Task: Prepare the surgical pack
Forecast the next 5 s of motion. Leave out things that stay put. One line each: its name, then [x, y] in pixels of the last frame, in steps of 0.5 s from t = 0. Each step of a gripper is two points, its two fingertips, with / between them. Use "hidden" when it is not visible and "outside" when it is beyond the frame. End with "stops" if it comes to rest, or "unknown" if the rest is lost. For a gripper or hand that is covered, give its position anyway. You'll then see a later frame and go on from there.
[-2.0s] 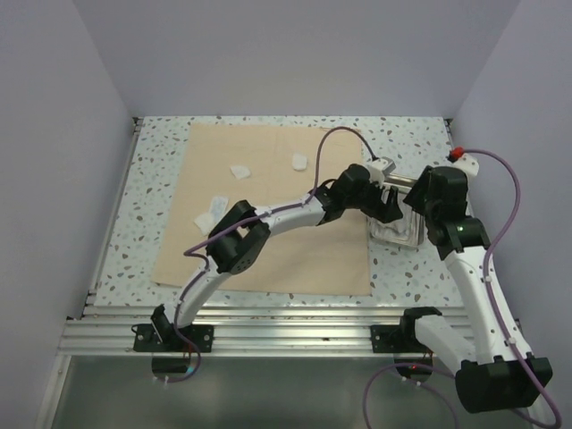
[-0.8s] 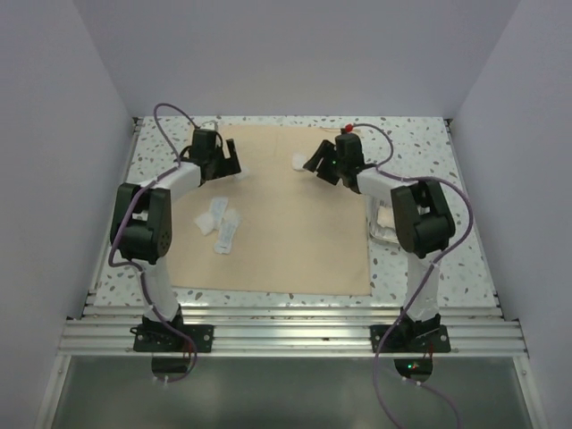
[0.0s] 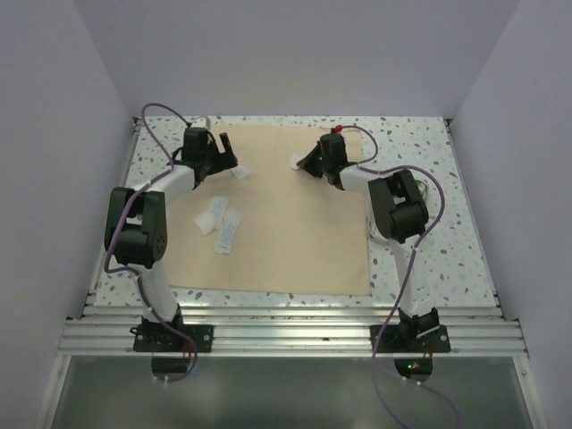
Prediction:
white gauze pad: [298, 162] [328, 150] [377, 192] [389, 212] [390, 215] [390, 215] [390, 215] hidden hidden hidden [390, 215]
white gauze pad: [240, 172] [240, 172] [242, 171] [248, 169] [320, 183] [385, 208] [396, 216] hidden hidden [393, 217] [393, 217]
robot's left gripper: [212, 167]/[236, 160] [222, 173]/[240, 168] [234, 170]/[241, 168] [243, 167]/[243, 167] [320, 174]/[320, 174] [388, 198]/[388, 198] [392, 211]/[406, 219] [282, 171]/[307, 175] [181, 222]/[205, 208] [174, 228]/[196, 211] [174, 230]/[196, 212]
robot's right gripper: [300, 164]/[300, 164] [330, 150]/[330, 150] [383, 191]/[383, 191] [381, 204]/[391, 209] [396, 193]/[414, 204] [423, 179]/[441, 192] [425, 182]/[443, 194] [368, 191]/[385, 197] [263, 221]/[281, 219] [233, 218]/[247, 215] [226, 224]/[238, 221]

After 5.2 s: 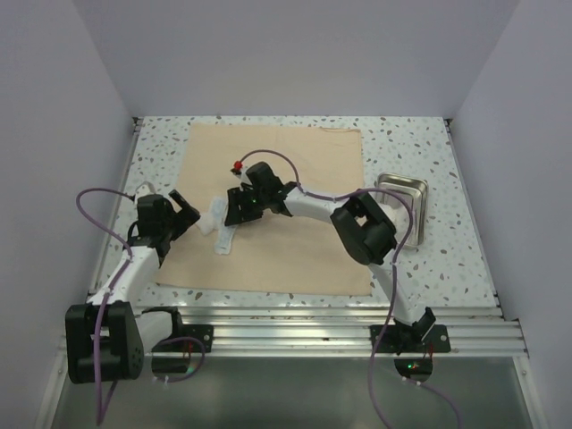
white gauze pad: [205, 223] [205, 223] [205, 223] [212, 220] [215, 204] [249, 192] [304, 193] [348, 195] [392, 196] [398, 216] [400, 214]
long white sealed packet: [227, 235] [223, 238] [307, 186] [385, 206] [390, 214] [394, 220] stops
robot's left gripper: [174, 230]/[196, 212] [176, 231]/[198, 213] [191, 230]/[209, 217] [206, 224]/[208, 223] [210, 206]/[210, 206] [247, 193]/[247, 193] [294, 193]/[294, 193] [284, 192]/[302, 192] [205, 201]/[233, 193] [197, 221]/[223, 216] [212, 218]/[215, 217]
robot's right gripper: [226, 225]/[236, 222] [234, 225]/[234, 225] [308, 178]/[308, 178] [396, 190]/[396, 190] [398, 202]/[410, 210] [372, 190]/[388, 199] [303, 196]/[316, 200] [309, 189]/[309, 189] [391, 190]/[391, 190] [394, 204]/[411, 219] [401, 195]/[418, 210]

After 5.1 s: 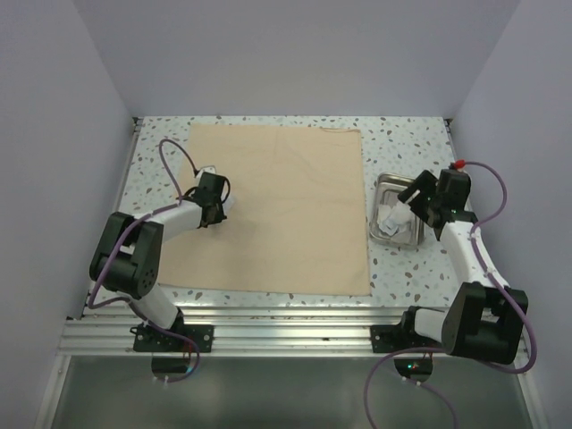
white sealed packet: [223, 209] [223, 207] [220, 209] [236, 212] [242, 214] [251, 217] [259, 221] [298, 217] [348, 211] [396, 204] [396, 201]
robot's left gripper: [214, 217]/[214, 217] [207, 212]/[221, 209] [203, 203]/[224, 198] [223, 207]/[226, 206] [230, 210]/[233, 209] [249, 218]/[251, 217] [253, 219]/[255, 219] [241, 221]/[248, 219] [219, 214]/[230, 210] [227, 217]/[239, 215] [233, 219]/[244, 217]
robot's right gripper: [400, 195]/[417, 209] [330, 193]/[349, 199] [317, 184]/[334, 189] [310, 188]/[327, 192] [298, 192]/[314, 196] [268, 216]/[280, 221] [265, 218]/[271, 222] [276, 211]/[276, 211] [377, 183]/[377, 183] [404, 201]/[407, 204] [421, 190]/[437, 200]

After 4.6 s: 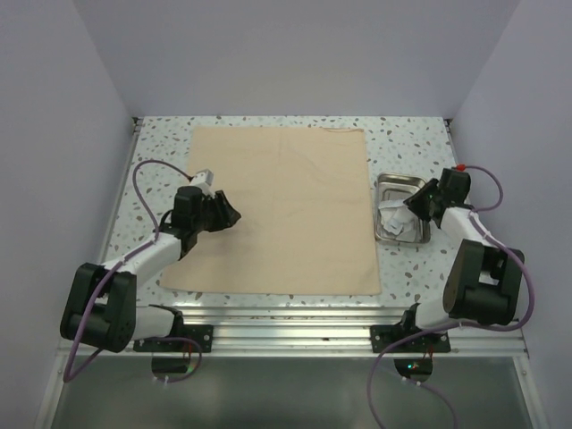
steel tray: [402, 209] [402, 207] [401, 204] [401, 202] [404, 204] [409, 191] [365, 209] [324, 227] [319, 228] [315, 229] [314, 230]
white gauze pad: [392, 218] [391, 215] [390, 212] [390, 209] [393, 207] [395, 195] [353, 214] [313, 232] [307, 233] [301, 234] [299, 234]
white gauze pad: [398, 221] [397, 218] [396, 215] [395, 212] [398, 211] [400, 199] [357, 218] [317, 237] [311, 238] [306, 239] [305, 240]
white gauze pad: [404, 216] [404, 214] [403, 211] [404, 209] [408, 207] [410, 197] [368, 219] [328, 240] [321, 240] [315, 240] [313, 240]
long white sealed packet: [398, 223] [396, 219] [395, 216] [393, 212] [394, 210] [395, 200] [352, 221] [312, 241] [306, 241] [300, 241] [299, 241]
white sealed packet: [394, 204] [396, 200] [399, 197] [402, 193] [408, 189] [413, 178] [373, 199] [335, 220] [331, 221] [326, 221] [324, 222]
robot's left gripper: [228, 217]/[240, 215] [234, 220]/[246, 218] [247, 225]/[258, 224] [247, 225]/[258, 224] [247, 224]/[258, 224] [245, 222]/[257, 222] [238, 219]/[251, 218] [232, 217]/[246, 215] [229, 217]/[243, 215] [203, 226]/[225, 218] [178, 253]/[201, 232]
robot's right gripper: [406, 201]/[410, 206] [421, 189]/[438, 199] [419, 212]/[428, 215] [422, 215]/[424, 216] [427, 215]/[429, 215] [428, 207]/[429, 208] [377, 230]/[378, 230] [346, 243]/[347, 244] [326, 236]/[339, 248] [362, 199]/[380, 216] [362, 177]/[378, 188]

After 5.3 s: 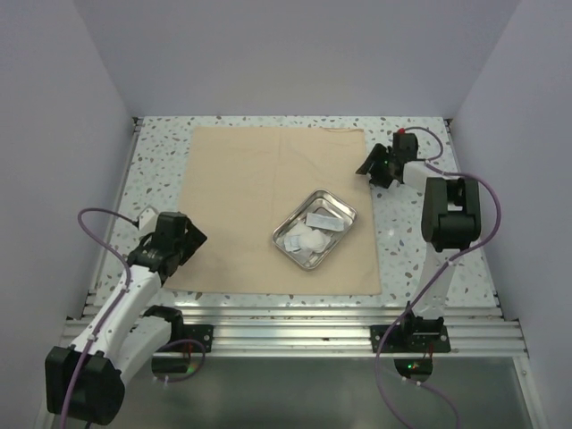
beige drape cloth: [275, 211] [275, 210] [276, 207] [282, 203] [293, 204] [296, 205] stops
steel tray: [314, 230] [313, 228] [310, 226] [304, 226] [302, 235] stops
white gauze pad: [299, 234] [299, 233] [295, 230] [288, 227] [284, 233] stops
white gauze pad: [305, 240] [304, 238] [301, 235] [293, 233] [289, 240] stops
white gauze pad: [313, 240] [312, 239] [307, 237] [299, 236] [293, 244] stops
long white sealed packet: [299, 241] [297, 240] [293, 237] [284, 233] [280, 236] stops
white sealed packet: [324, 222] [324, 220] [321, 219] [317, 221] [316, 236] [316, 240] stops
robot's left gripper: [177, 260]/[199, 237] [176, 267]/[196, 243] [180, 253]/[188, 242] [187, 216]/[188, 216] [194, 190]/[205, 186] [170, 186]/[194, 176] [181, 211]/[208, 199] [185, 210]/[211, 197] stops
robot's right gripper: [358, 173]/[370, 181] [353, 169]/[360, 174] [348, 169]/[353, 172] [357, 180]/[357, 180] [384, 215]/[386, 217] [391, 207]/[409, 224] [335, 235]/[354, 238] [313, 313]/[324, 306] [301, 330]/[311, 317] [304, 322]/[304, 322] [295, 265]/[295, 265]

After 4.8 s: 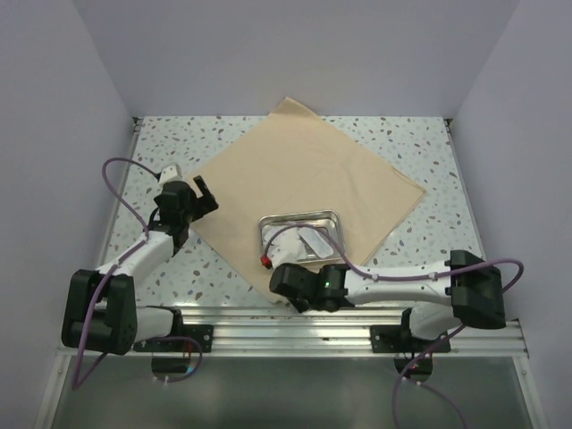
beige drape cloth: [296, 203] [296, 197] [295, 193] [293, 189] stops
steel tray: [301, 239] [301, 239] [300, 231] [299, 223] [298, 217] stops
robot's left gripper: [186, 209]/[212, 197] [192, 208]/[218, 198] [214, 198]/[240, 193] [216, 194]/[242, 187] [223, 196]/[248, 191] [240, 199]/[264, 195] [243, 200]/[266, 197] stops
robot's right gripper: [295, 296]/[295, 296] [290, 234]/[290, 234] [296, 212]/[296, 212] [292, 193]/[292, 193] [292, 185]/[292, 185] [290, 184]/[294, 183] [292, 180]/[302, 177] [295, 186]/[306, 185] [293, 172]/[304, 172] [285, 181]/[294, 180] [289, 186]/[292, 186]

